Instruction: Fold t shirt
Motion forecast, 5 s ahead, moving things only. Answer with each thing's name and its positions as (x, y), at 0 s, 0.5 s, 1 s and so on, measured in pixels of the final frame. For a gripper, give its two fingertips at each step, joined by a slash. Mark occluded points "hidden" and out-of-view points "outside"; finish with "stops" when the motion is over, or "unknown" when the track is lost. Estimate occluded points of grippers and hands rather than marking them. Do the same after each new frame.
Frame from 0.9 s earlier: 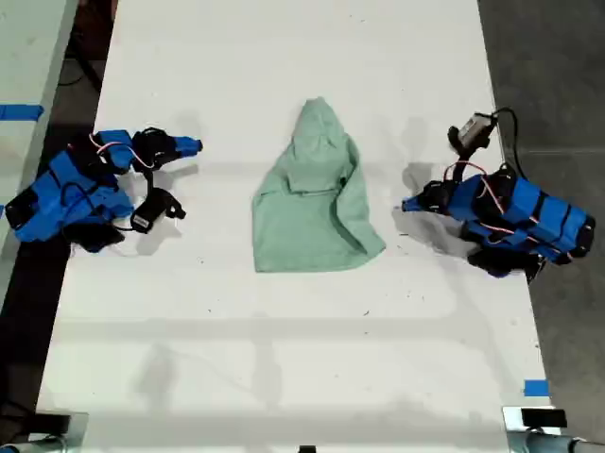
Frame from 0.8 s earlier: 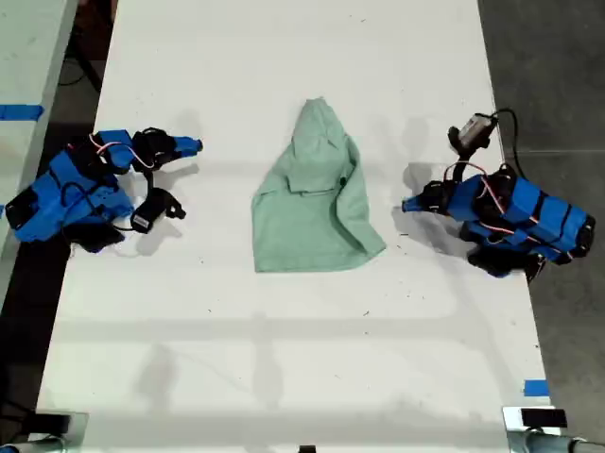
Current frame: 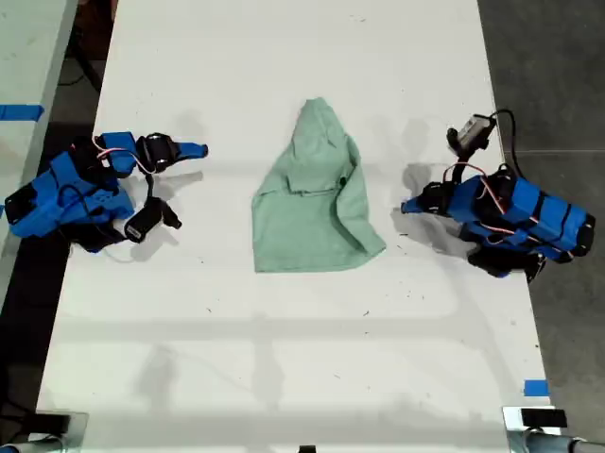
green t-shirt: (314, 201) (314, 201) (314, 201) (314, 201) (307, 203) (306, 205) (313, 203) (318, 201) (323, 200) stops
robot's left gripper: (208, 152)/(208, 152) (217, 167)/(217, 167) (252, 220)/(270, 220) (271, 233)/(285, 234) (269, 237)/(270, 237) (272, 225)/(272, 226) (301, 219)/(301, 219) (336, 213)/(351, 216) (321, 182)/(325, 183) (213, 115)/(213, 115) (206, 140)/(206, 140)

